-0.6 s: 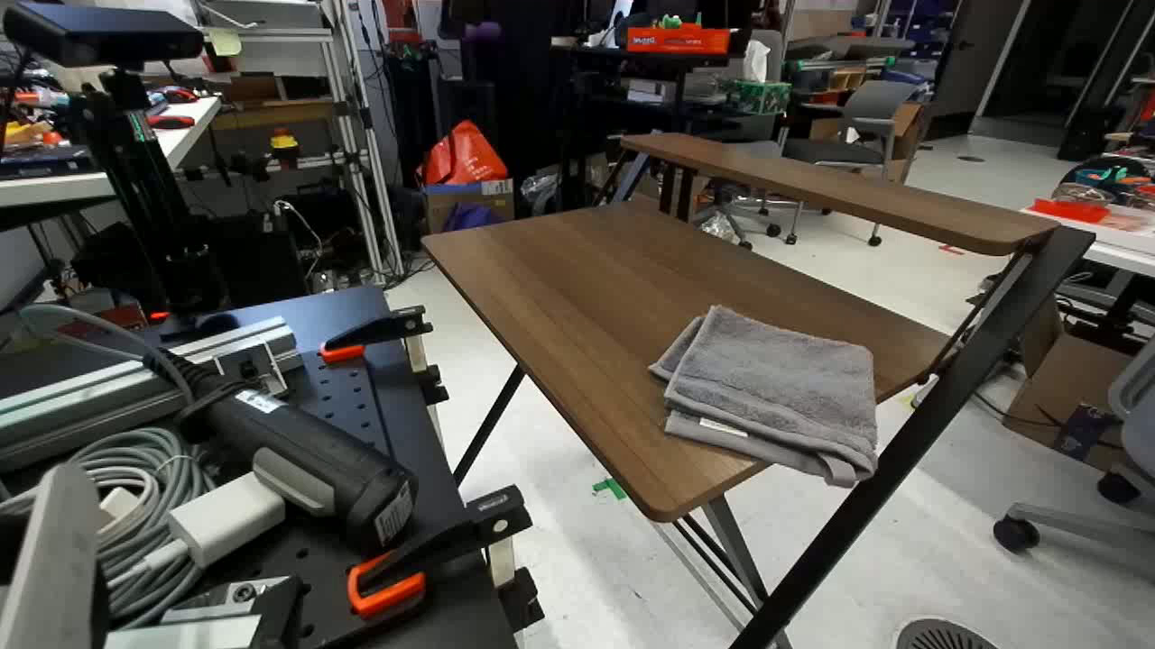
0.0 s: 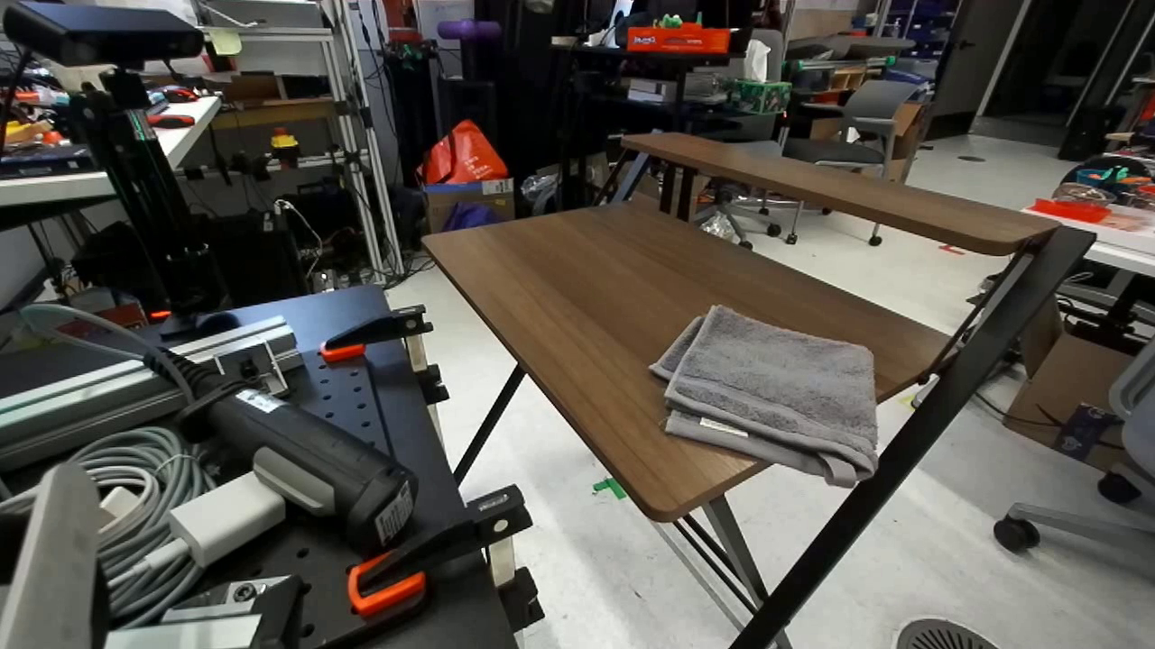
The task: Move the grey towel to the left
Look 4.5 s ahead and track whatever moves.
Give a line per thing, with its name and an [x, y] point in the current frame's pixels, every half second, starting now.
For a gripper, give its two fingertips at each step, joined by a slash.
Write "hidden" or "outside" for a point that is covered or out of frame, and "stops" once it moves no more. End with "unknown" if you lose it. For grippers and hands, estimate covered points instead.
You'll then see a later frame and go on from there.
grey towel: [771, 391] [771, 391] [771, 391] [771, 391] [771, 391] [764, 382] [737, 352] [660, 299] [616, 268] [601, 256]
gripper: [535, 52]/[521, 57] [681, 152]/[670, 132] [756, 237]/[754, 202] [776, 324]/[780, 277] [767, 383]/[780, 330] [766, 411]/[777, 360] [730, 383]/[737, 340] [650, 327]/[652, 295] [602, 292]/[600, 266] [598, 269]/[594, 245]

